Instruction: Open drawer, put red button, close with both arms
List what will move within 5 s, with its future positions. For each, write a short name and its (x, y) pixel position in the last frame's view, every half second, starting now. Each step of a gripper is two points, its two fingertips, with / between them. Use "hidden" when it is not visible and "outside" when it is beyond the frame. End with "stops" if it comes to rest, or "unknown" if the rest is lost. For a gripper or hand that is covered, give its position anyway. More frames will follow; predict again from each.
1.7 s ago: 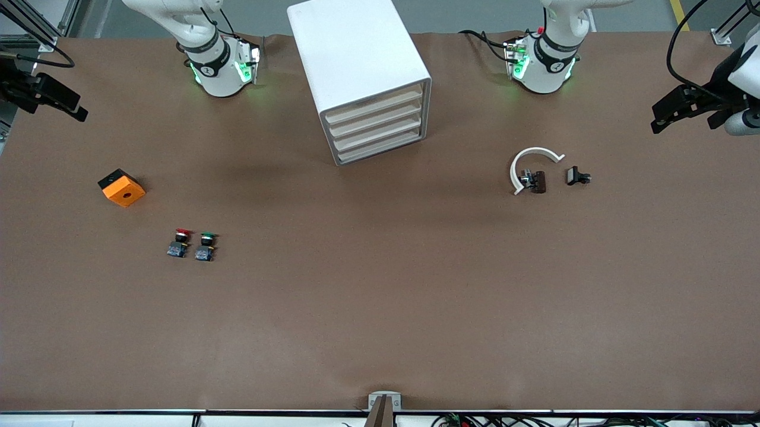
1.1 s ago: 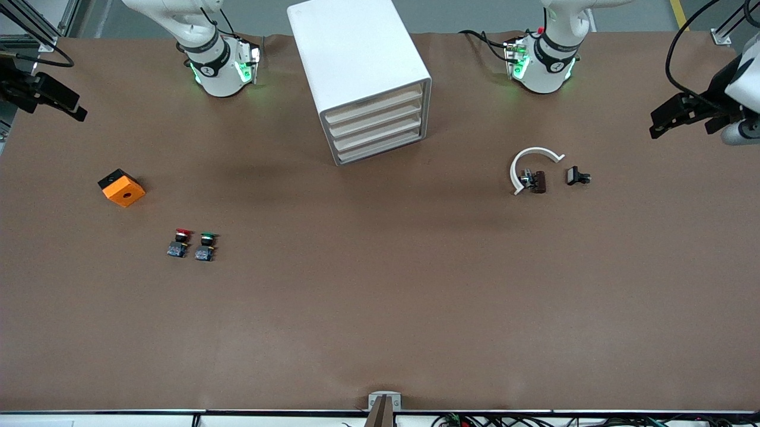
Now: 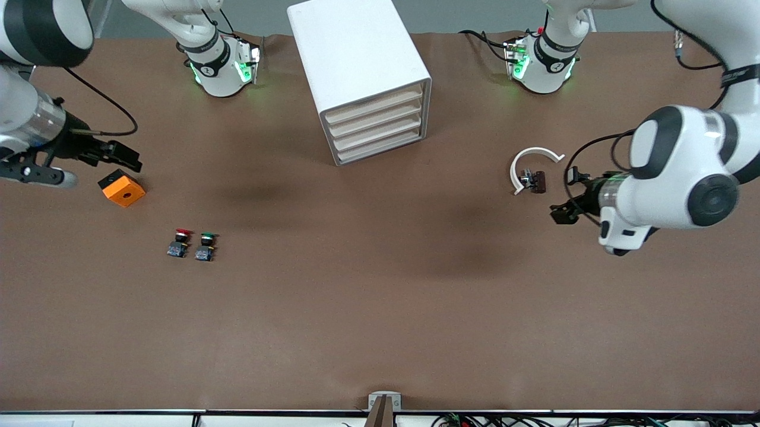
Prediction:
red push button: (179, 243) (179, 243) (179, 243) (179, 243) (179, 243) (179, 243) (179, 243) (179, 243) (171, 233) (162, 203) (204, 147)
white cabinet drawer: (361, 85) (361, 85) (361, 85) (361, 85) (361, 85) (361, 85) (361, 85) (361, 86) (366, 97) (374, 116) (381, 130)
robot's left gripper: (553, 209)/(582, 186) (489, 217)/(501, 185) (436, 199)/(443, 169) (406, 175)/(407, 146) (392, 154)/(391, 134) (381, 139)/(379, 121) (375, 127)/(374, 115) (375, 120)/(374, 117) (383, 135)/(382, 132) (389, 152)/(388, 149) (396, 173)/(395, 164)
robot's right gripper: (101, 164)/(140, 170) (122, 204)/(159, 210) (131, 230)/(164, 236) (148, 239)/(178, 245) (155, 241)/(185, 247) (161, 245)/(190, 250) (171, 248)/(186, 251) (172, 248)/(185, 250) (166, 239)/(180, 241) (150, 208)/(166, 212) (199, 142)/(215, 152)

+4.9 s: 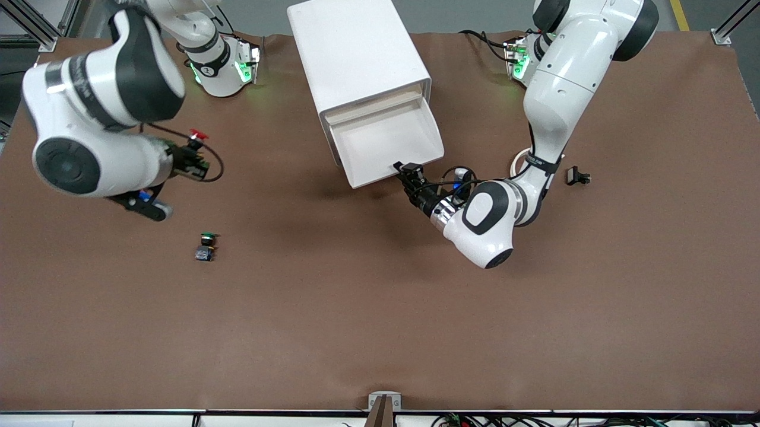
red push button: (191, 148) (279, 138) (352, 133) (378, 143) (390, 149) (392, 151) (393, 152) (393, 152) (393, 151) (385, 136) (378, 120)
white cabinet drawer: (381, 130) (381, 130) (381, 130) (381, 130) (381, 130) (381, 130) (381, 130) (381, 130) (381, 130) (373, 113) (366, 97)
robot's left gripper: (396, 170)/(395, 164) (409, 200)/(407, 175) (451, 235)/(450, 206) (492, 245)/(498, 213) (518, 250)/(538, 219) (512, 238)/(543, 216) (480, 213)/(511, 195) (460, 200)/(491, 186) (441, 184)/(472, 174) (418, 162)/(448, 154) (399, 134)/(429, 128)
robot's right gripper: (186, 151)/(203, 160) (287, 116)/(300, 130) (344, 135)/(351, 151) (374, 141)/(379, 156) (381, 146)/(386, 161) (381, 149)/(386, 163) (382, 147)/(388, 161) (376, 136)/(388, 167) (349, 115)/(367, 149) (248, 107)/(280, 136) (130, 134)/(165, 150)

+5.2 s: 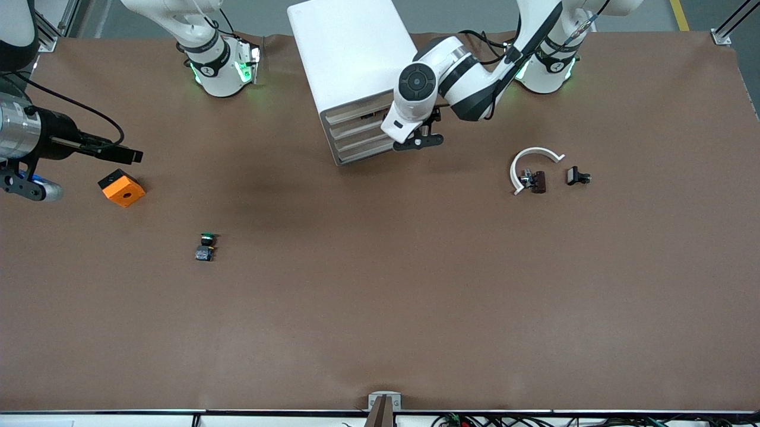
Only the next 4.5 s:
robot's left gripper: (394, 127)/(425, 122) (391, 126)/(421, 122) (411, 159)/(442, 149) (466, 200)/(499, 185) (537, 223)/(572, 207) (634, 203)/(679, 198) (670, 152)/(724, 151) (653, 129)/(707, 130) (651, 126)/(704, 126) (650, 129)/(701, 126)
robot's right gripper: (104, 144)/(141, 158) (89, 136)/(131, 145) (66, 118)/(111, 123) (51, 116)/(97, 120) (40, 112)/(88, 117) stops

